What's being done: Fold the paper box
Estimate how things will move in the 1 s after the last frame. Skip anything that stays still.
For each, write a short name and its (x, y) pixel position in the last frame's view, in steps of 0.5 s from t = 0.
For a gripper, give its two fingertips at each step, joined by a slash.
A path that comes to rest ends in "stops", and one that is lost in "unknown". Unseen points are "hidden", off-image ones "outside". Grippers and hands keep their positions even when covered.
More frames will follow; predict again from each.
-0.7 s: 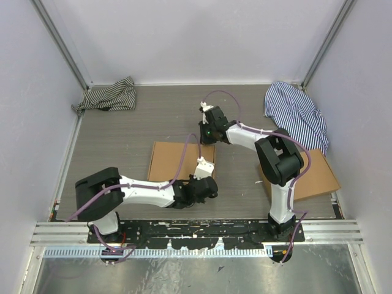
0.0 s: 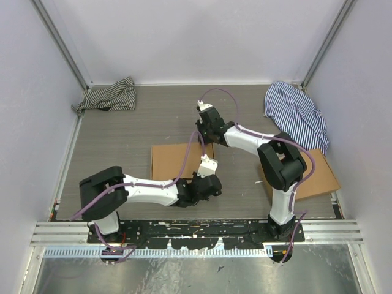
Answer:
brown cardboard box: (183, 164) (179, 150) (182, 148)
robot's left gripper: (205, 186)/(205, 186) (190, 170)/(210, 176) (168, 156)/(190, 158)
robot's right gripper: (199, 142)/(200, 141) (207, 145)/(217, 143) (222, 137)/(242, 136)

